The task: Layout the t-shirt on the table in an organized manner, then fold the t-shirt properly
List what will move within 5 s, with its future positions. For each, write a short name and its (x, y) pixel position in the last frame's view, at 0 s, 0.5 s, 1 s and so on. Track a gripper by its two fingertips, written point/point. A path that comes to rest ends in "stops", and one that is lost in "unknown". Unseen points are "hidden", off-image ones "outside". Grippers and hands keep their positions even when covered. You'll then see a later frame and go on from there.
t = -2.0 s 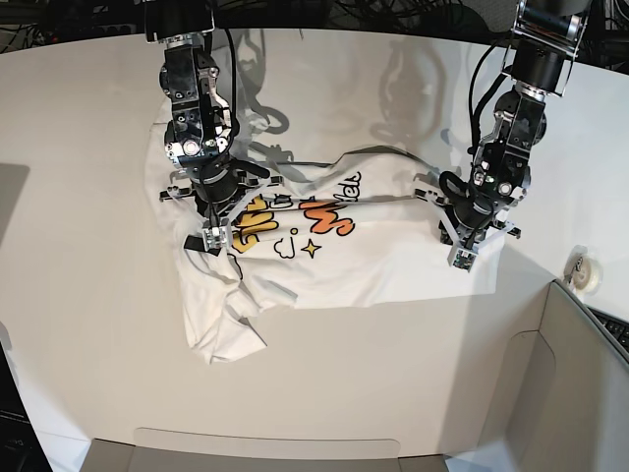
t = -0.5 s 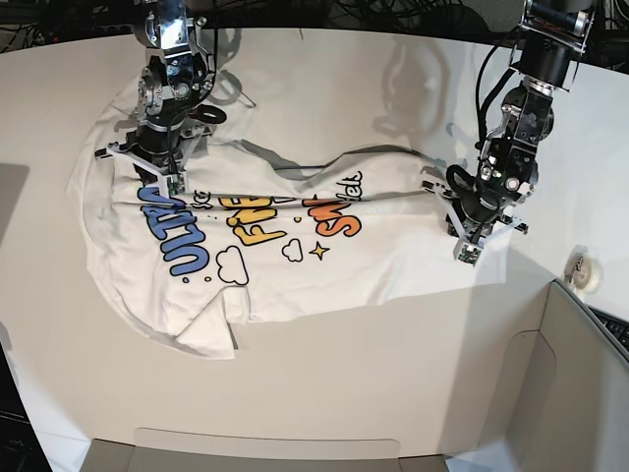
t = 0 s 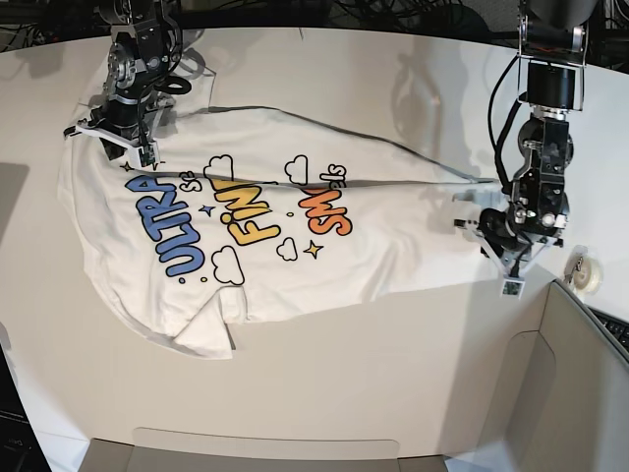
white printed t-shirt: (258, 203) (254, 199) (254, 201) (246, 201) (240, 201) (240, 200) (241, 200) (241, 200) (247, 198) (254, 197) (257, 196)
robot's left gripper: (495, 249)/(490, 248) (493, 190)/(488, 189) (475, 255)/(470, 254) (440, 281)/(436, 281) (405, 336)/(401, 335) (468, 283)/(463, 282) (442, 180)/(438, 178) (415, 238)/(410, 237) (398, 205)/(393, 204) (417, 157)/(412, 156) (419, 92)/(415, 90)
robot's right gripper: (110, 145)/(110, 145) (137, 139)/(137, 139) (142, 131)/(142, 131) (142, 126)/(142, 126) (142, 114)/(142, 114) (198, 210)/(198, 210) (334, 301)/(333, 301) (342, 314)/(342, 314) (340, 285)/(340, 285) (334, 285)/(334, 285) (285, 299)/(284, 299)

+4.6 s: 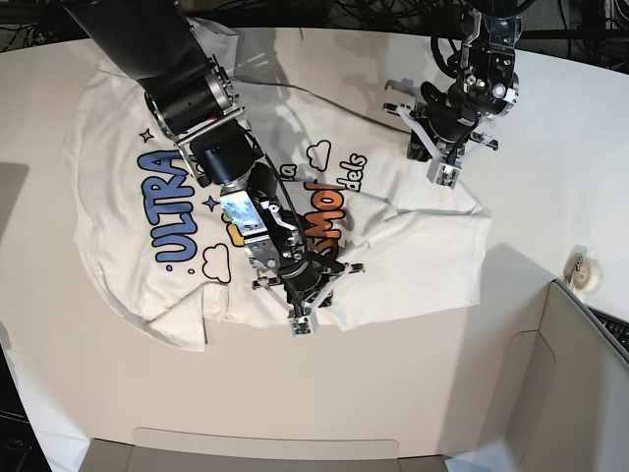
robot's left gripper: (418, 142)/(413, 140) (425, 92)/(421, 90) (502, 193)/(497, 192) (503, 208)/(484, 211) (489, 218)/(474, 223) (473, 198)/(460, 199) (470, 186)/(453, 184) (474, 185)/(461, 183) (479, 171)/(478, 171) (470, 217)/(469, 216) (486, 191)/(485, 191)
robot's right gripper: (321, 290)/(321, 290) (284, 299)/(284, 299) (288, 294)/(288, 294) (292, 287)/(292, 287) (289, 285)/(289, 285) (289, 284)/(289, 284) (287, 283)/(287, 283) (287, 282)/(287, 282) (285, 282)/(285, 282) (282, 282)/(282, 282) (278, 278)/(278, 278)

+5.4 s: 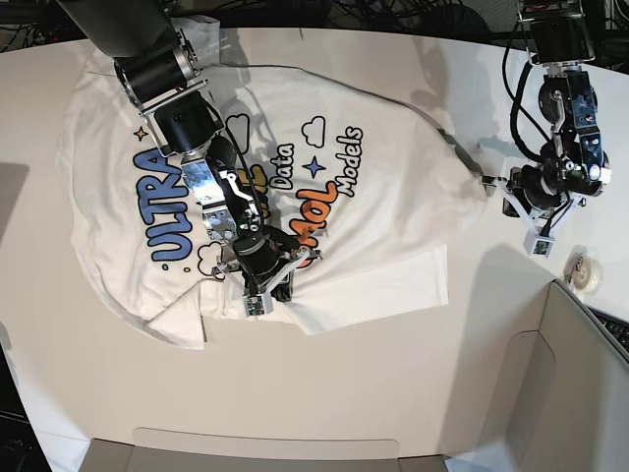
robot's left gripper: (505, 206)/(504, 206) (534, 179)/(516, 177) (491, 153)/(473, 151) (468, 176)/(451, 176) (460, 179)/(460, 180) (492, 168)/(492, 168) (509, 139)/(509, 139) (500, 134)/(482, 128) (496, 145)/(479, 140) (467, 142)/(467, 142) (502, 128)/(502, 127)

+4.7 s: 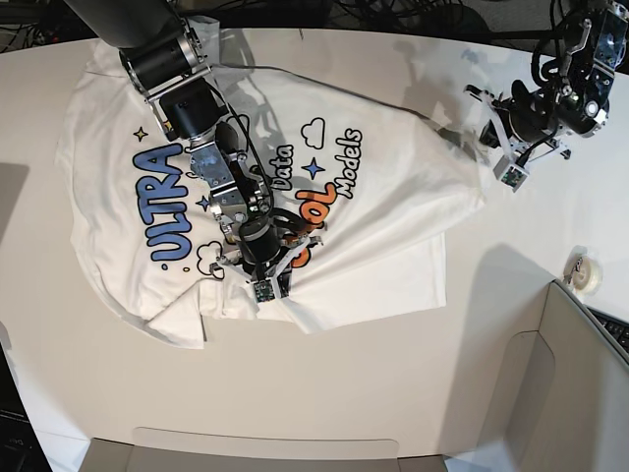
white printed t-shirt: (258, 183) (260, 182) (260, 181) (259, 177) (259, 176) (258, 175) (260, 176) (258, 182) (258, 180) (260, 175) (263, 170)
robot's left gripper: (484, 133)/(484, 132) (514, 123)/(514, 123) (556, 164)/(544, 158) (486, 126)/(485, 126) (474, 132)/(473, 131) (467, 120)/(466, 120) (479, 127)/(478, 127) (491, 119)/(490, 118) (484, 91)/(483, 90) (474, 62)/(473, 61) (502, 111)/(501, 110)
robot's right gripper: (276, 270)/(276, 270) (276, 269)/(275, 269) (274, 266)/(273, 266) (275, 251)/(275, 251) (242, 245)/(242, 245) (181, 143)/(181, 143) (122, 125)/(122, 125) (105, 136)/(105, 136) (98, 145)/(98, 145) (105, 148)/(105, 148) (108, 159)/(108, 159)

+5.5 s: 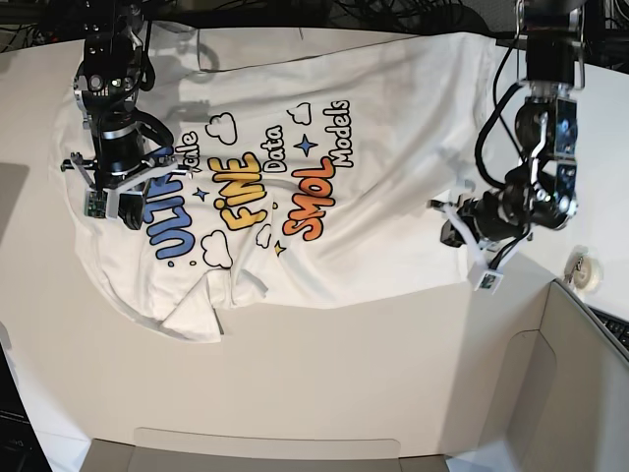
white printed t-shirt: (265, 170) (266, 170) (274, 177) (274, 180) (274, 181) (275, 184) (276, 194) (274, 203) (277, 209) stops
robot's left gripper: (443, 233)/(442, 233) (432, 256)/(431, 256) (458, 283)/(457, 283) (438, 302)/(437, 301) (476, 288)/(475, 288) (455, 243)/(453, 242) (448, 267)/(447, 266) (453, 268)/(452, 268) (460, 281)/(459, 281) (476, 313)/(462, 310) (564, 213)/(551, 215)
robot's right gripper: (140, 219)/(140, 219) (153, 259)/(153, 259) (162, 261)/(162, 261) (162, 254)/(162, 254) (156, 267)/(156, 267) (135, 280)/(135, 280) (116, 259)/(116, 259) (97, 269)/(97, 269) (109, 284)/(109, 284) (96, 330)/(84, 325) (126, 227)/(112, 224)

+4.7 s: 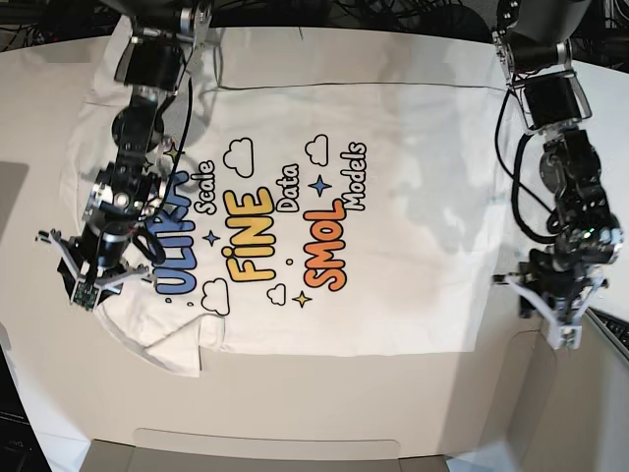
robot's left gripper: (532, 306)/(518, 306) (557, 158)/(546, 161) (534, 107)/(523, 113) (507, 122)/(496, 128) (501, 104)/(490, 110) (482, 100)/(481, 101) (480, 101)/(479, 101) (479, 104)/(478, 104) stops
robot's right gripper: (92, 298)/(78, 292) (138, 185)/(124, 182) (132, 136)/(122, 132) (82, 113)/(74, 107) (71, 92)/(63, 85) (86, 96)/(79, 88) (96, 111)/(87, 104) (93, 108)/(81, 97) (79, 112)/(75, 101) (92, 109)/(84, 98) (104, 126)/(99, 115)

